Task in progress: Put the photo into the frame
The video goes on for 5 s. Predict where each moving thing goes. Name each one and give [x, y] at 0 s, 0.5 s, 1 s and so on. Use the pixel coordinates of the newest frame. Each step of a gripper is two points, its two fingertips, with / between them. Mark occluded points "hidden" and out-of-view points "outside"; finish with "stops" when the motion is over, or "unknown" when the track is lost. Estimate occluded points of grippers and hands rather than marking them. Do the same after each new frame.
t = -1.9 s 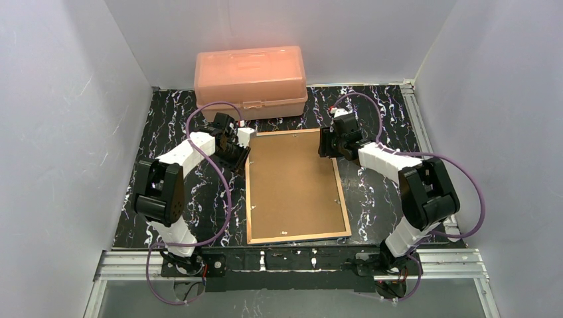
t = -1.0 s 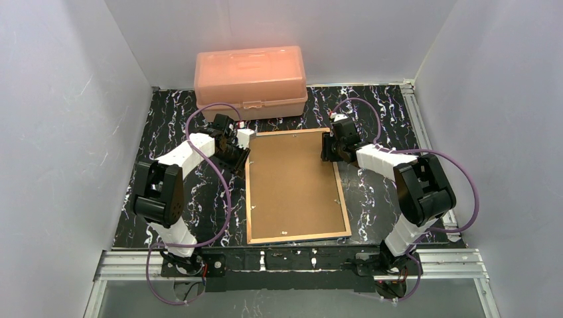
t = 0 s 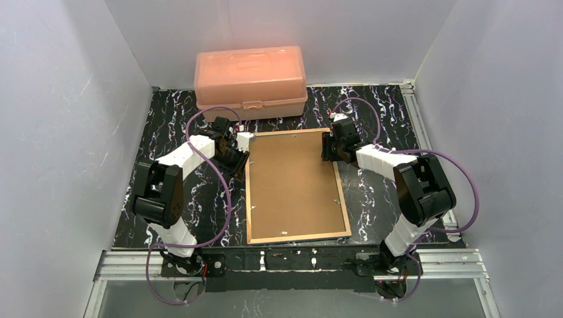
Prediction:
robot's left gripper: [238, 179]/[242, 180] [238, 178]/[242, 180] [238, 183]/[241, 184] [237, 186]/[241, 187] [238, 189]/[241, 191] [237, 196]/[240, 198] [236, 190]/[239, 191] [242, 183]/[245, 185] [234, 200]/[236, 202] [238, 190]/[240, 190] [242, 191]/[244, 191]
robot's right gripper: [322, 155]/[332, 154] [321, 152]/[332, 151] [322, 155]/[332, 154] [323, 161]/[331, 161] [319, 161]/[326, 161] [300, 197]/[312, 194] [331, 196]/[346, 198] [327, 189]/[340, 192] [336, 172]/[353, 181] [282, 191]/[283, 191] [259, 210]/[259, 210]

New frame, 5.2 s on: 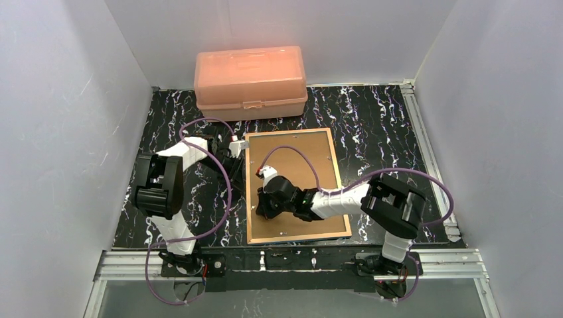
robot's right gripper: [258, 211]/[258, 211] [254, 210]/[254, 210] [253, 206]/[253, 206] [260, 195]/[262, 193] [278, 222]/[280, 220] [276, 231]/[281, 226] [276, 235]/[280, 230] [278, 237]/[281, 233] [282, 240]/[285, 235] [272, 235]/[277, 229] [278, 240]/[283, 234]

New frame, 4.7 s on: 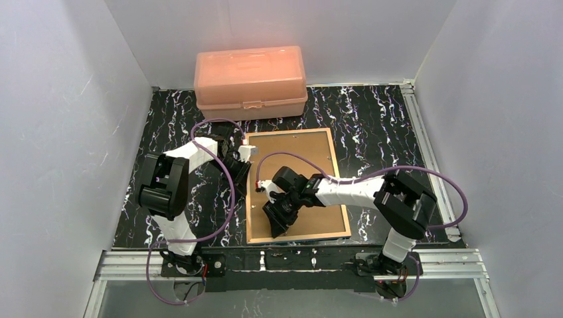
blue picture frame with brown backing: [293, 184] [293, 184] [293, 184] [290, 182] [288, 181] [284, 190] [265, 195] [258, 197] [260, 196] [272, 191] [289, 191]
robot's left gripper: [245, 195]/[246, 195] [244, 193]/[245, 194] [232, 184]/[237, 188] [241, 208]/[242, 213] [249, 215]/[250, 219] [256, 233]/[257, 236] [270, 216]/[271, 219] [223, 174]/[226, 176] [189, 179]/[191, 179] [199, 190]/[200, 191] [227, 209]/[227, 209]
robot's right gripper: [273, 237]/[278, 231] [280, 239]/[286, 231] [300, 156]/[320, 156] [324, 154]/[344, 163] [301, 133]/[319, 140] [279, 139]/[297, 144] [255, 145]/[272, 148] [302, 160]/[323, 165] [310, 198]/[331, 206] [306, 174]/[325, 184] [325, 154]/[346, 163]

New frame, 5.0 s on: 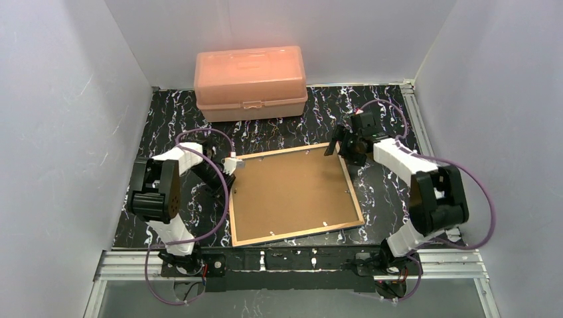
robot's left gripper: [227, 208]/[228, 208] [224, 185]/[225, 185] [228, 188]/[229, 188] [228, 188]/[228, 188] [228, 188]/[228, 188] [228, 188]/[228, 188] [228, 188]/[228, 188] [212, 178]/[220, 175] [196, 169]/[213, 169] [191, 166]/[210, 167] [187, 156]/[209, 165]
robot's right gripper: [326, 153]/[347, 161] [268, 173]/[287, 175] [237, 179]/[252, 180] [230, 186]/[244, 187] [225, 186]/[239, 188] [222, 188]/[235, 189] [221, 190]/[235, 191] [254, 214]/[264, 199] [270, 248]/[272, 229] [264, 240]/[264, 237] [257, 229]/[257, 228]

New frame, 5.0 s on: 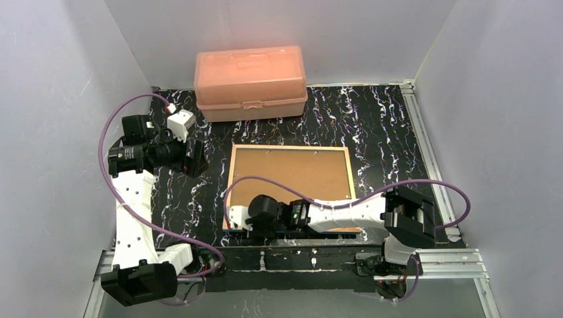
blue picture frame with brown backing: [290, 187] [289, 163] [285, 164] [283, 170] [282, 171] [280, 171] [278, 172] [276, 177] [281, 164] [289, 151] [290, 162]
robot's left gripper: [187, 156]/[209, 165] [200, 156]/[216, 179] [210, 163]/[215, 186] [218, 173]/[218, 182] [218, 182]/[218, 185] [217, 181]/[217, 185] [216, 180]/[216, 184] [213, 165]/[214, 189] [191, 139]/[212, 163] [194, 145]/[216, 158] [197, 148]/[219, 160]
robot's right gripper: [256, 227]/[256, 226] [247, 183]/[247, 183] [241, 179]/[242, 178] [239, 182]/[239, 182] [240, 187]/[244, 168] [260, 206]/[260, 175] [269, 198]/[270, 177] [267, 186]/[267, 179] [252, 166]/[255, 158] [283, 109]/[289, 106] [273, 121]/[279, 122]

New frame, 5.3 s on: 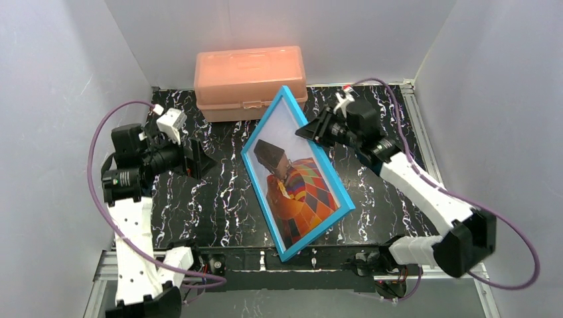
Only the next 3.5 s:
robot's left gripper: [195, 153]/[217, 160] [187, 162]/[210, 166] [186, 165]/[209, 169] [185, 166]/[209, 169] [187, 175]/[210, 172] [192, 174]/[213, 170] [192, 165]/[213, 162] [197, 162]/[219, 161]
robot's right gripper: [297, 132]/[301, 134] [323, 148]/[327, 151] [327, 150]/[335, 157] [330, 147]/[349, 157] [365, 148]/[388, 158] [378, 155]/[402, 163] [374, 155]/[398, 161] [370, 157]/[394, 161]

